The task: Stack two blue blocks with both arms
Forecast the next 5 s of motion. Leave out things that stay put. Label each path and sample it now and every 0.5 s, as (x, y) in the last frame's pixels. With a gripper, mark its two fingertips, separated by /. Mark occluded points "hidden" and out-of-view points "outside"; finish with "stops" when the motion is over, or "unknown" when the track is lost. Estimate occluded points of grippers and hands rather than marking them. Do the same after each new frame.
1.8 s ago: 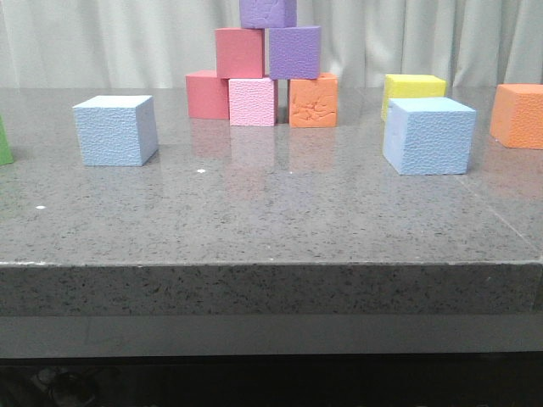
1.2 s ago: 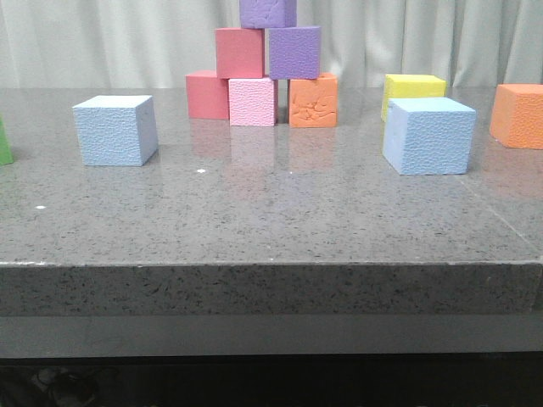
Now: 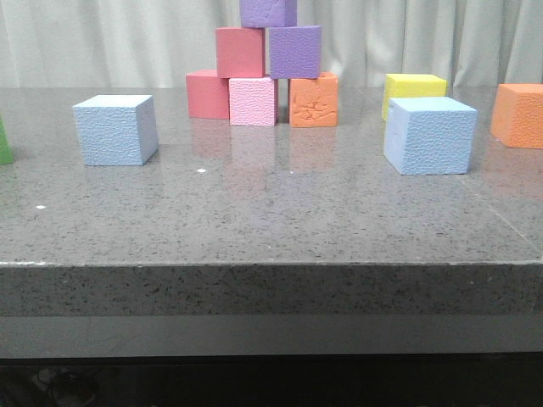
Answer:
light blue foam block: (429, 136) (429, 136) (429, 136) (429, 136) (429, 136) (429, 109) (349, 89) (280, 110) (284, 123) (286, 127) (287, 130)
robot's right gripper: outside outside outside (427, 32)/(497, 38) (386, 117)/(448, 121) (391, 104)/(442, 108) (295, 49)/(349, 60) (237, 99)/(287, 101) (249, 110)/(298, 111) (252, 121)/(302, 122) (235, 72)/(303, 77)

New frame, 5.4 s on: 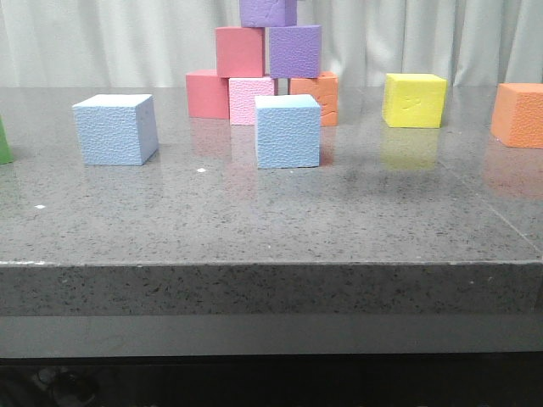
light blue foam block: (115, 130) (115, 130) (115, 130) (115, 130) (115, 130) (136, 91) (177, 44) (261, 7) (269, 24) (277, 48) (285, 70)
robot's left gripper: outside outside outside (63, 54)/(128, 48) (96, 120)/(156, 116) (106, 124)/(149, 121) (169, 25)/(213, 21) outside (249, 21)/(299, 17) (256, 60)/(305, 55) (247, 70)/(309, 65)

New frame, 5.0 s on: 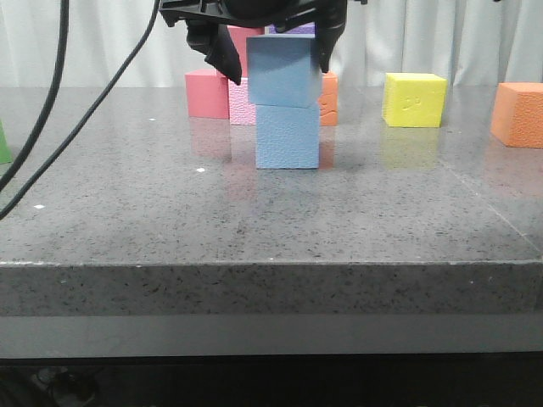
robot's left gripper: (247, 70)/(309, 65) outside outside outside outside outside outside outside outside outside outside

